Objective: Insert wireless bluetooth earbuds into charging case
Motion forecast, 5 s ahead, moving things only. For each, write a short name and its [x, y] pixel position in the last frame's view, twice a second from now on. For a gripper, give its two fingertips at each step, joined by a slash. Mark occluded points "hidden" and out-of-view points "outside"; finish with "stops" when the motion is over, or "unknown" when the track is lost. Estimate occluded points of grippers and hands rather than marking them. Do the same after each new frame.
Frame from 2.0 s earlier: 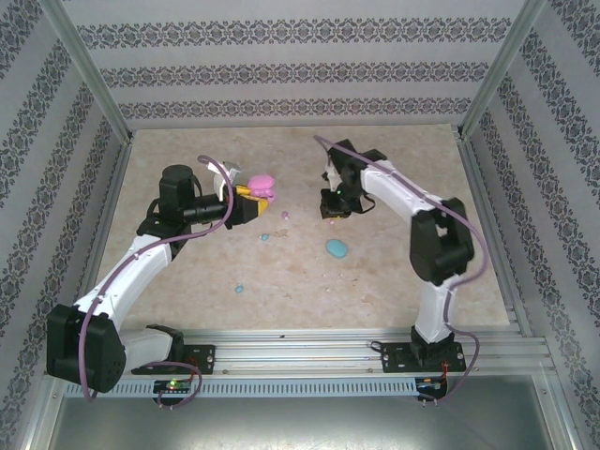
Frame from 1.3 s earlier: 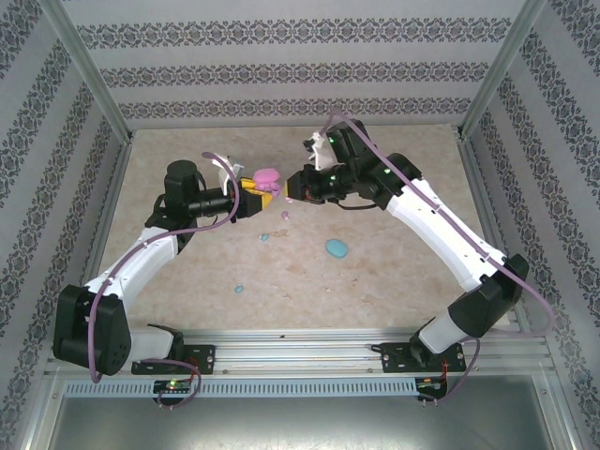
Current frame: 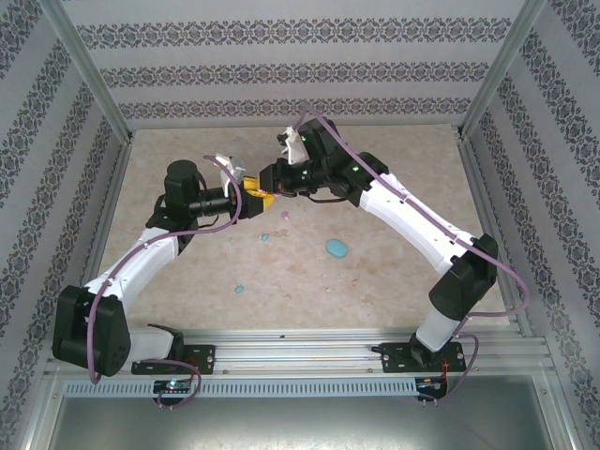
pink earbud: [276, 195] hidden hidden hidden hidden [264, 189] [263, 190] stops
robot's right gripper: [255, 186]/[258, 187] [255, 186]/[259, 187] [256, 187]/[262, 187] [257, 186]/[265, 186] [258, 185]/[267, 185] [267, 176]/[276, 176] [308, 165]/[315, 168] [299, 171]/[306, 174] [286, 185]/[293, 188] [272, 204]/[280, 204] [274, 216]/[282, 215]

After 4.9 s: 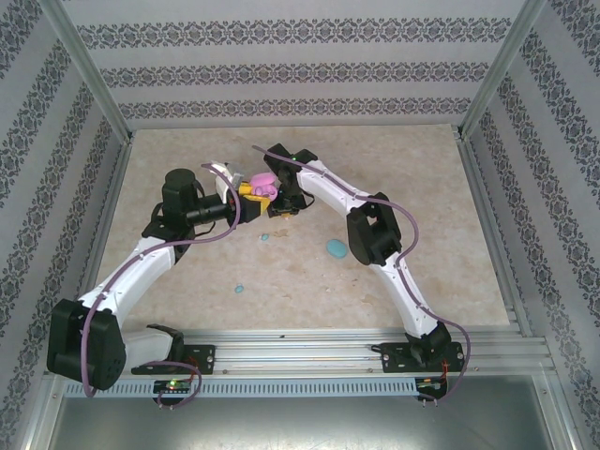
pink earbud: [285, 216] [285, 216] [294, 211] [305, 205] [311, 200] [296, 199] [281, 198] [275, 195] stops
robot's right gripper: [272, 216]/[280, 216] [277, 213]/[285, 213] [277, 217]/[284, 216] [281, 218]/[286, 217] [303, 189]/[307, 189] [300, 184]/[302, 184] [277, 195]/[279, 194] [271, 191]/[273, 190] stops

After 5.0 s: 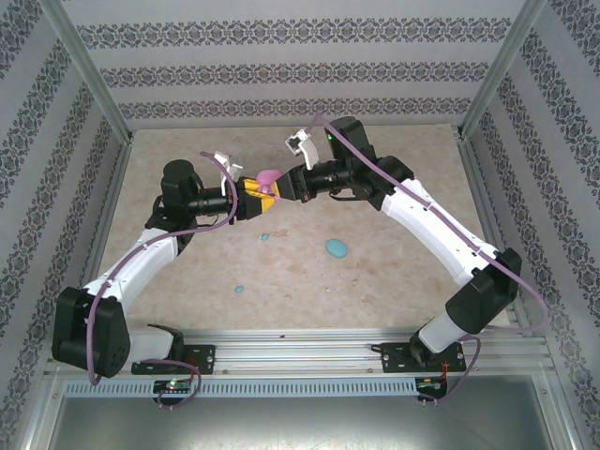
pink charging case: [269, 183] [269, 183] [269, 183] [270, 183] [270, 183] [271, 183] [271, 183] [271, 180] [271, 176] [271, 174] [268, 169]
pink earbud: [276, 195] [276, 195] [276, 195] [277, 194] [277, 193] [278, 191] [278, 190] [277, 187] [277, 180] hidden hidden
robot's left gripper: [272, 191]/[274, 199] [272, 192]/[274, 199] [272, 192]/[274, 199] [273, 192]/[274, 199] [273, 192]/[275, 198] [273, 190]/[275, 197] [272, 190]/[274, 198] [271, 187]/[273, 195] [272, 179]/[274, 187] [272, 175]/[275, 181] [270, 170]/[273, 176]
robot's right gripper: [271, 188]/[274, 186] [270, 188]/[274, 186] [272, 186]/[274, 185] [273, 188]/[276, 186] [273, 188]/[278, 185] [274, 185]/[282, 182] [283, 170]/[292, 169] [274, 156]/[284, 159] [268, 163]/[277, 168] [264, 167]/[270, 175] [264, 162]/[267, 170]

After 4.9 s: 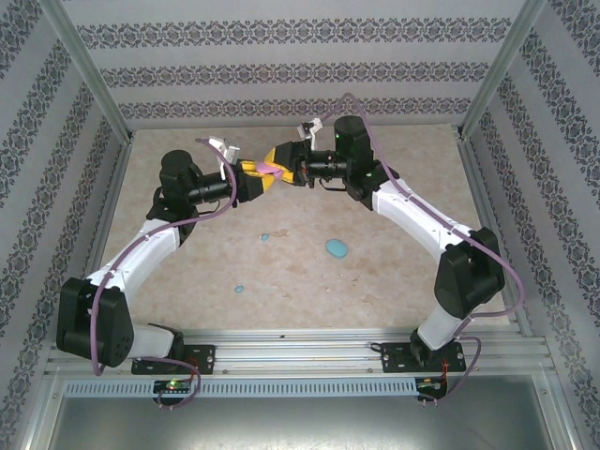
pink charging case: [268, 170] [265, 167] [265, 168] [264, 169] [273, 172] [282, 190] [286, 204] [292, 208] [292, 208] hidden hidden
robot's left gripper: [270, 171]/[274, 177] [268, 168]/[271, 175] [267, 166]/[272, 175] [267, 166]/[274, 181] [246, 164]/[257, 183] [234, 178]/[249, 189] [229, 197]/[246, 205] [231, 197]/[246, 207] [290, 218]/[296, 241] [335, 231]/[331, 254] [341, 244]/[334, 265]
robot's right gripper: [264, 163]/[268, 171] [263, 161]/[265, 169] [263, 160]/[264, 168] [264, 161]/[265, 168] [273, 164]/[275, 170] [277, 181]/[282, 185] [282, 198]/[288, 201] [293, 198]/[305, 203] [331, 220]/[346, 226] [362, 243]/[376, 252] [364, 248]/[377, 258]

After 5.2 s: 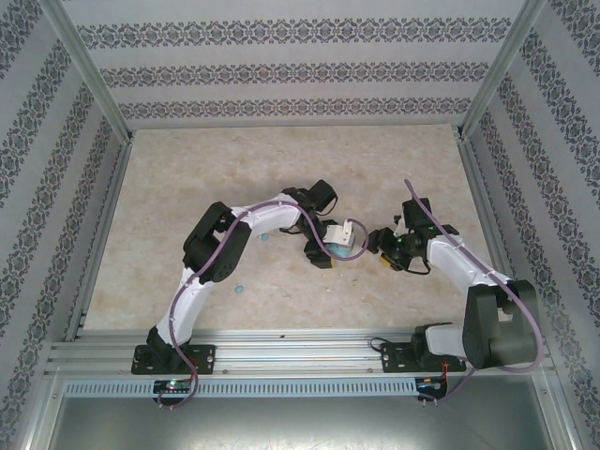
blue charging case: [340, 249] [337, 252] [330, 246] [322, 225] [314, 220] [304, 204] [288, 184] [269, 175] [260, 171] [261, 168] [263, 166]
robot's left gripper: [340, 248]/[334, 266] [338, 251]/[335, 262] [328, 247]/[328, 255] [321, 225]/[322, 232] [314, 216]/[315, 224] [302, 203]/[308, 225] [266, 179]/[274, 183] [249, 177]/[262, 158] [253, 174]/[258, 153] [260, 169]/[261, 156] [261, 168]/[261, 159]
robot's right gripper: [363, 248]/[377, 258] [361, 244]/[374, 256] [345, 234]/[355, 248] [321, 217]/[330, 231] [302, 210]/[308, 219] [298, 203]/[303, 210] [286, 180]/[290, 181] [264, 174]/[267, 172] [256, 172]/[259, 168] stops

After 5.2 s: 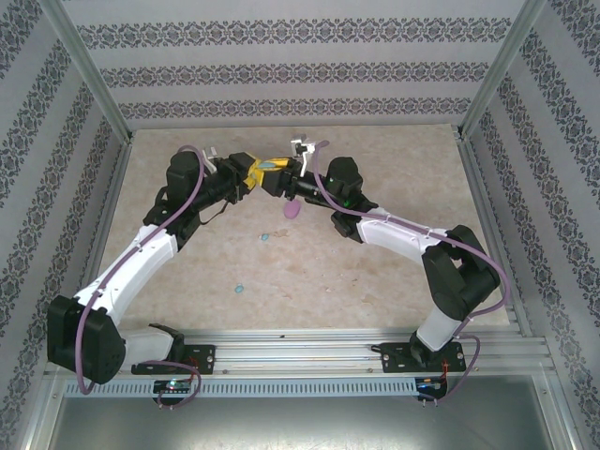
robot's left gripper: [260, 169]/[260, 160] [255, 164]/[255, 156] [253, 158]/[254, 151] [254, 156]/[254, 149] [251, 154]/[254, 146] [250, 152]/[260, 165] [259, 158]/[264, 181] [263, 156]/[266, 175] [271, 156]/[272, 175] stops
robot's right gripper: [256, 172]/[262, 166] [265, 174]/[274, 169] [269, 158]/[277, 168] [257, 160]/[262, 172] [257, 159]/[259, 164] [275, 160]/[277, 165] [275, 166]/[277, 172] [272, 165]/[274, 171] stops

